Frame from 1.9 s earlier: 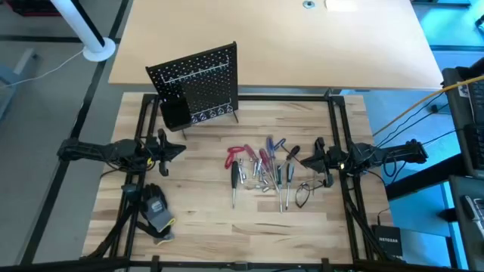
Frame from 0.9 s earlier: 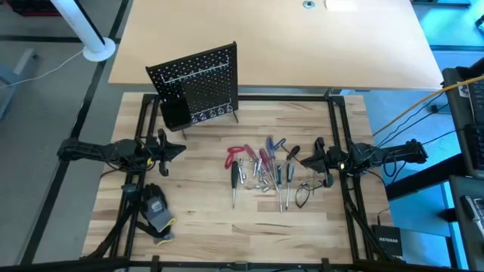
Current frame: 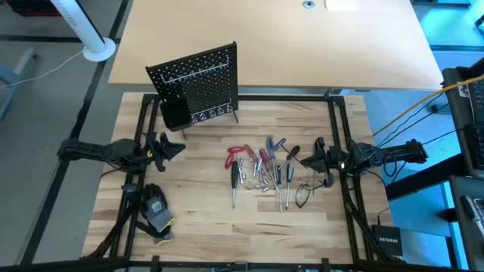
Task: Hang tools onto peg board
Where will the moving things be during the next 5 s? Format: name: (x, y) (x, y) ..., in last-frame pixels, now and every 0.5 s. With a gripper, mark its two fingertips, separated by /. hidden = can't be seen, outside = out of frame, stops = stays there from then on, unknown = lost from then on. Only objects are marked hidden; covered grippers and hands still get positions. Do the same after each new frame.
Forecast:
blue-handled screwdriver: (271, 152) (271, 152) (271, 152) (271, 152) (271, 152) (271, 152) (271, 152) (271, 152) (271, 152) (273, 148) (261, 135)
robot's left gripper: (186, 146)/(186, 147) (185, 145)/(185, 145) (182, 140)/(182, 140) (179, 132)/(179, 132) (180, 133)/(180, 134) (182, 136)/(183, 136) (183, 136)/(183, 136) (183, 136)/(183, 136) (183, 136)/(183, 136) (182, 136)/(183, 136) (181, 132)/(182, 134)
robot's right gripper: (300, 164)/(300, 163) (300, 154)/(300, 153) (301, 146)/(301, 144) (285, 144)/(285, 142) (272, 144)/(274, 141) (270, 152)/(276, 147) (270, 157)/(276, 153) (270, 155)/(276, 151) (272, 152)/(276, 150) (273, 149)/(277, 147) (262, 142)/(265, 139)

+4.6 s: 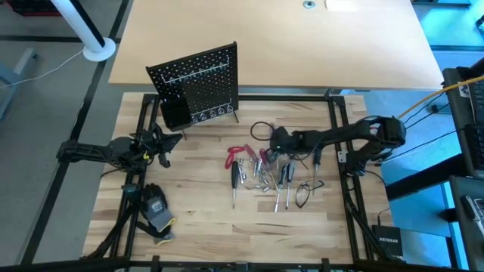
blue-handled screwdriver: (273, 147) (258, 131) (249, 138) (247, 144) (244, 153) (230, 163) (225, 163) (221, 162) (220, 160) stops
robot's left gripper: (183, 136)/(183, 136) (181, 132)/(182, 135) (183, 139)/(183, 145) (195, 161)/(194, 169) (218, 158)/(218, 168) (228, 155)/(228, 167) (228, 157)/(228, 169) (227, 159)/(227, 166) (226, 155)/(226, 162) (226, 152)/(227, 159) (226, 150)/(227, 160)
robot's right gripper: (272, 147)/(276, 145) (257, 143)/(259, 139) (245, 150)/(247, 144) (245, 157)/(246, 151) (239, 165)/(240, 158) (226, 172)/(226, 165) (221, 174)/(221, 167) (223, 172)/(224, 160) (228, 176)/(228, 163) (226, 173)/(226, 168) (226, 167)/(226, 166)

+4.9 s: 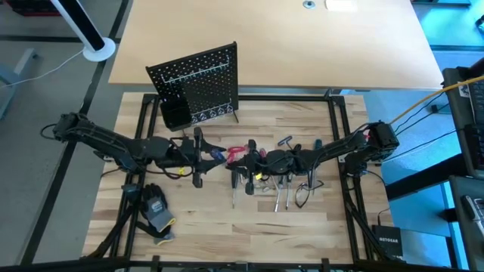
blue-handled screwdriver: (220, 158) (218, 154) (225, 122) (225, 92) (225, 61) stops
robot's left gripper: (226, 151)/(227, 159) (213, 143)/(213, 155) (196, 146)/(197, 156) (198, 155)/(200, 165) stops
robot's right gripper: (226, 167)/(227, 165) (227, 163)/(227, 162) (229, 123)/(229, 122) (224, 84)/(224, 83) (225, 75)/(226, 75) (226, 74)/(226, 73) (225, 76)/(225, 76) (227, 75)/(227, 74) (225, 79)/(229, 75) (227, 83)/(234, 77) (241, 117)/(247, 107)

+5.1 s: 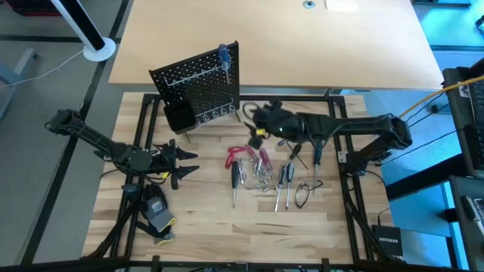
long red-handled screwdriver: (268, 165) (268, 165) (268, 165) (268, 165) (268, 165) (267, 165) (266, 165) (265, 165) (265, 165) (264, 161) (260, 144)
short red-handled screwdriver: (253, 156) (253, 156) (253, 156) (253, 156) (253, 156) (251, 158) (249, 163) (247, 168) stops
robot's right gripper: (245, 124)/(251, 113) (264, 153)/(269, 143) (270, 171)/(277, 163) (270, 178)/(276, 171) (272, 179)/(277, 173) (274, 178)/(276, 176) (276, 177)/(277, 176) (277, 177)/(280, 173) (281, 178)/(282, 175) (281, 172)/(281, 172) (271, 153)/(272, 152)

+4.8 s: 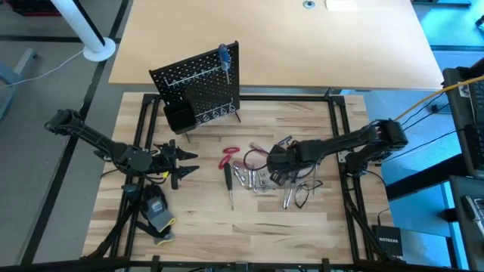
long red-handled screwdriver: (265, 153) (251, 125) (237, 96) (228, 77) (224, 71) (220, 66) stops
robot's right gripper: (280, 164)/(281, 163) (249, 140)/(249, 139) (231, 105)/(231, 104) (223, 93)/(224, 92) (216, 84)/(216, 84) (219, 79)/(220, 79) stops

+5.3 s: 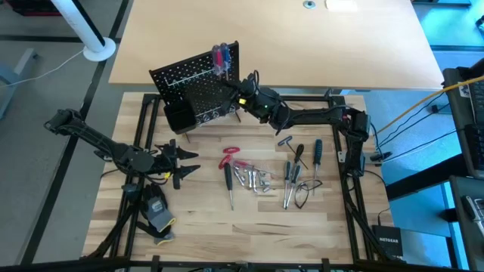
robot's right gripper: (217, 80)/(218, 80) (216, 80)/(216, 79) (217, 79)/(218, 79) (216, 82)/(220, 79) (218, 88)/(224, 82) (231, 113)/(236, 105) (239, 154)/(242, 145) (245, 165)/(247, 157) (254, 168)/(255, 160) (272, 174)/(274, 166) (271, 177)/(273, 170)

